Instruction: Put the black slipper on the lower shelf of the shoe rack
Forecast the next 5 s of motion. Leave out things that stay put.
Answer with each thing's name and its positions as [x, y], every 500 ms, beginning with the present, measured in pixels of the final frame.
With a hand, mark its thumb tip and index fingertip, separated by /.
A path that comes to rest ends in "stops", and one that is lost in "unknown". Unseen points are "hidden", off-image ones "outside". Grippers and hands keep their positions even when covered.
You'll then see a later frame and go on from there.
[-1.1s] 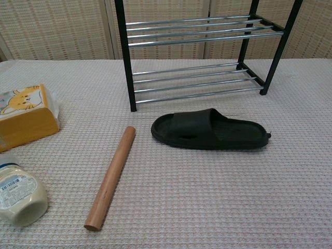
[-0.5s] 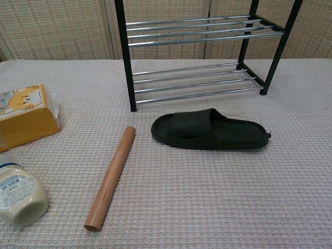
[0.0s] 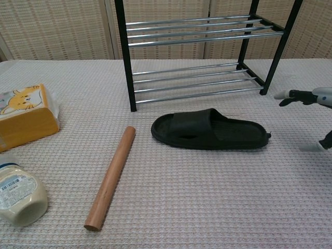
black slipper: [209, 131] [209, 131] [208, 128] [208, 123] [225, 80] [209, 78] [204, 72] [201, 75] [199, 81] stops
five-fingered robot hand: [300, 148]/[275, 96] [251, 146]/[231, 103] [233, 145]/[218, 105] [227, 139]/[216, 103] [240, 98]/[238, 62] [218, 93]/[221, 63] [209, 85]/[216, 56] [206, 88]/[212, 56] [206, 96]/[209, 60] [219, 104]/[217, 66] [232, 116]/[224, 77]

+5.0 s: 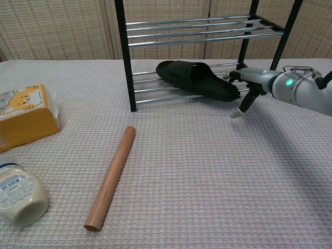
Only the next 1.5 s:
black slipper: [197, 80] [190, 80] stops
five-fingered robot hand: [232, 116]/[224, 77] [222, 122]/[211, 80] [242, 113]/[229, 66] outside

